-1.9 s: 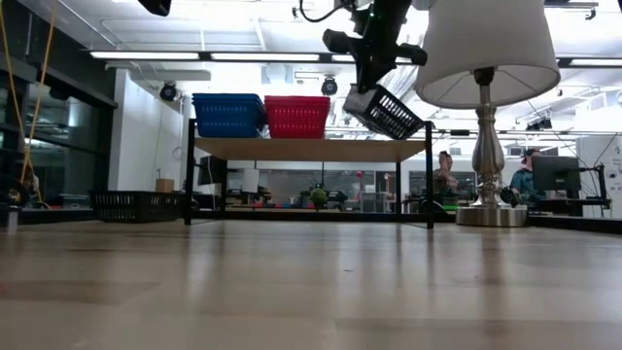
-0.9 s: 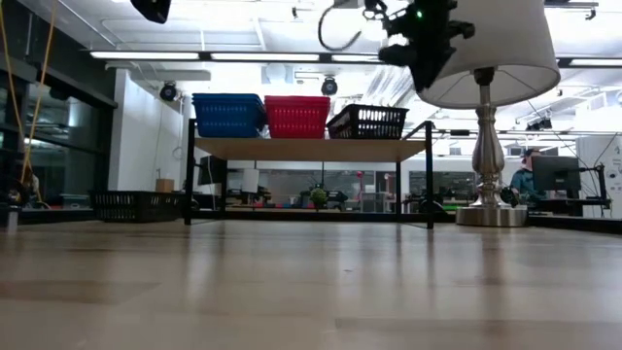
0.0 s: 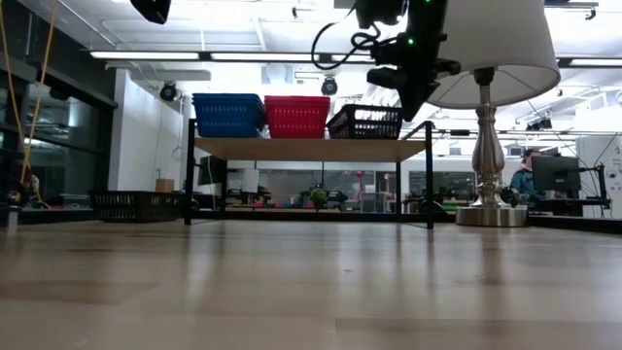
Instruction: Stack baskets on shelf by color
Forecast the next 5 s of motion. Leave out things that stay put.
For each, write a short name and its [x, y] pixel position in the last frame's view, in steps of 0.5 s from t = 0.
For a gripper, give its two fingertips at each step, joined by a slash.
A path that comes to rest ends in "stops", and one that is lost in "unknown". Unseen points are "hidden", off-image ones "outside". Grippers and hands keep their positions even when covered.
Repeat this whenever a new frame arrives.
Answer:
black plastic basket: hidden hidden hidden hidden hidden hidden hidden hidden hidden [353, 23] [368, 58]
robot's left gripper: outside outside outside outside outside outside outside outside [258, 6]/[258, 6] outside [346, 36]/[347, 36]
robot's right gripper: [409, 121]/[409, 121] [412, 113]/[412, 113] [458, 89]/[458, 89] [457, 85]/[457, 85] stops

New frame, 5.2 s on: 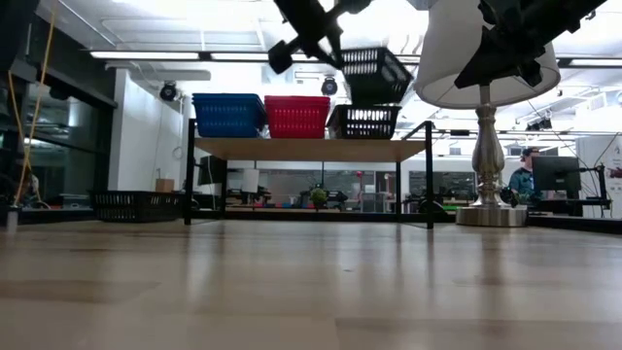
black plastic basket: [376, 76] [371, 81] [364, 119] stops
robot's left gripper: [341, 55]/[341, 55] [336, 62]/[337, 61] [331, 65]/[339, 61] [319, 20]/[329, 12] outside outside outside [185, 50]/[184, 45] [150, 144]/[155, 149] [126, 177]/[137, 188] [135, 180]/[143, 194]
robot's right gripper: [456, 84]/[456, 84] [457, 85]/[457, 85] [457, 85]/[457, 85] [457, 85]/[457, 85] [457, 85]/[457, 85] [446, 70]/[446, 70] stops

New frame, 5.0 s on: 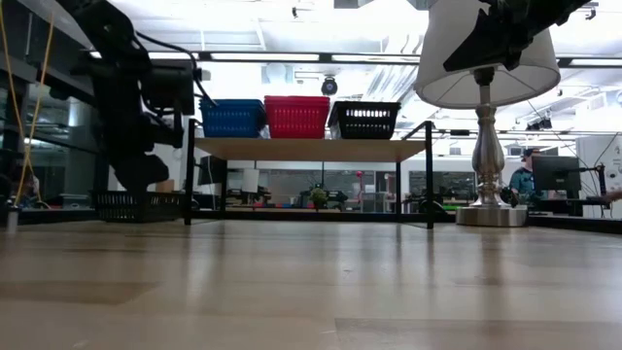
black plastic basket: [138, 206] [124, 198] [101, 180] [145, 98] [271, 11] [341, 29] [351, 64] [360, 93] [360, 99] [363, 115] [363, 115]
robot's left gripper: [135, 180]/[143, 194] [132, 194]/[134, 198] [138, 175]/[138, 175] [82, 77]/[82, 76] outside outside [374, 39]/[374, 39] [367, 66]/[368, 67] [367, 65]/[369, 66] [344, 45]/[353, 54] outside

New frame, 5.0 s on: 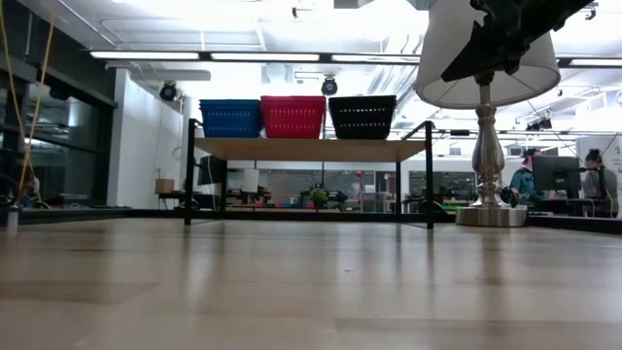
robot's left gripper: outside outside [183, 8]/[183, 8] [166, 17]/[166, 17] [160, 29]/[160, 29] [161, 39]/[161, 39] [156, 33]/[156, 33] [161, 72]/[161, 72] [159, 80]/[159, 80] [166, 93]/[166, 93] [166, 93]/[166, 93]
robot's right gripper: [443, 78]/[443, 78] [438, 70]/[438, 70] [438, 70]/[438, 70] [437, 71]/[437, 71] [445, 51]/[445, 51] [459, 56]/[459, 56] [473, 53]/[473, 53] [472, 54]/[472, 54] [476, 61]/[476, 61] [483, 55]/[483, 55] [491, 70]/[491, 70]

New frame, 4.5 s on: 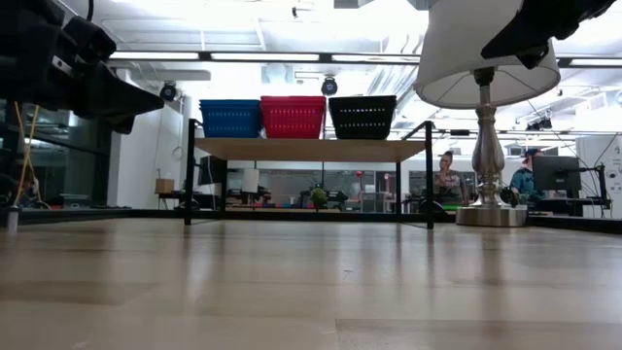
robot's right gripper: [483, 55]/[483, 55] [491, 70]/[491, 70] [488, 86]/[488, 86] [494, 82]/[494, 82] stops

